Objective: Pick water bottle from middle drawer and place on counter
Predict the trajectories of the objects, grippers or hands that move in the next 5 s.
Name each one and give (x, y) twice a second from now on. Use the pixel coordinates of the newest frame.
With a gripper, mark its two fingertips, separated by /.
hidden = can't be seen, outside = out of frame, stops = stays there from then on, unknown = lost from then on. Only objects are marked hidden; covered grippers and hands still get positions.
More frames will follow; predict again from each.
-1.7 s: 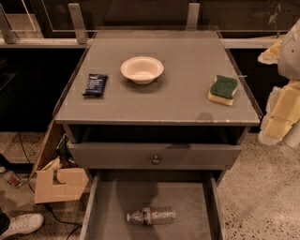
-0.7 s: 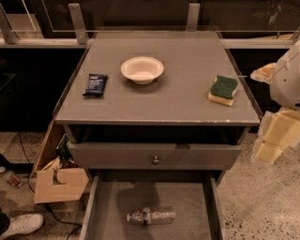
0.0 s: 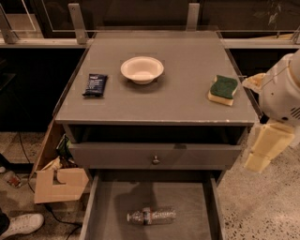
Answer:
white robot gripper with yellow fingers: (249, 170)/(244, 83) (229, 180)/(227, 99) (205, 204)/(205, 120) (193, 213)/(193, 131) (185, 215)/(184, 137) (179, 212)/(177, 139) (171, 215)/(169, 145) (165, 218)/(164, 150) (163, 222)/(161, 155) (159, 228)/(156, 164) (158, 231)/(155, 167)

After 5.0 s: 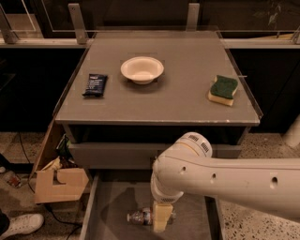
white robot gripper with yellow fingers: (158, 231)/(155, 167) (154, 238)/(151, 176) (152, 238)/(148, 180) (150, 238)/(147, 181) (149, 238)/(146, 182) (149, 238)/(147, 184) (150, 237)/(148, 185) (152, 236)/(151, 186) (155, 236)/(154, 188) (154, 238)/(154, 190) (154, 238)/(154, 193)

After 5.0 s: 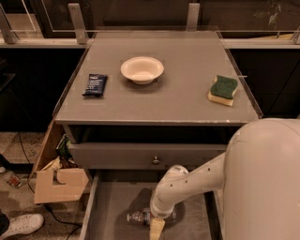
clear plastic water bottle: (151, 216) (151, 216) (151, 216) (151, 216) (152, 217) (154, 215) (161, 212) (174, 208) (177, 205) (180, 202) (183, 197)
white robot gripper with yellow fingers: (154, 238)/(154, 193) (153, 236)/(154, 197) (153, 232)/(154, 202) (153, 227)/(154, 208) (153, 226)/(154, 210) (155, 225)/(156, 208) (162, 222)/(163, 205) (174, 218)/(175, 200) (177, 216)/(178, 198) (181, 213)/(182, 194) (184, 208)/(185, 189)

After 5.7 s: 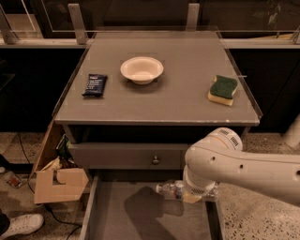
clear plastic water bottle: (188, 191) (186, 191) (187, 190) (193, 179) (198, 168) (206, 155) (213, 143) (216, 133) (217, 130) (205, 113) (195, 99)
white robot gripper with yellow fingers: (189, 202)/(190, 183) (187, 202)/(188, 183) (189, 201)/(189, 182) (194, 191)/(195, 171) (199, 180)/(200, 159) (207, 167)/(208, 146) (214, 155)/(214, 133) (217, 146)/(216, 123) (217, 143)/(217, 120) (206, 126)/(205, 103) (197, 111)/(195, 89)

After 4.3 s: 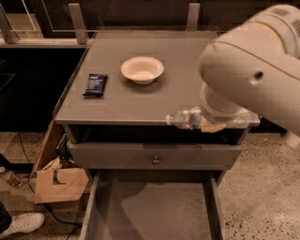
clear plastic water bottle: (209, 118) (199, 104) (185, 93) (171, 86) (164, 85) (160, 85) (155, 87) stops
white robot gripper with yellow fingers: (210, 130)/(209, 107) (200, 116)/(198, 94) (187, 104)/(184, 83) (174, 96)/(170, 76) (166, 96)/(162, 76) (163, 95)/(159, 76) (158, 96)/(154, 78) (155, 97)/(151, 80) (155, 98)/(151, 79) (156, 103)/(151, 75) (160, 115)/(150, 63)

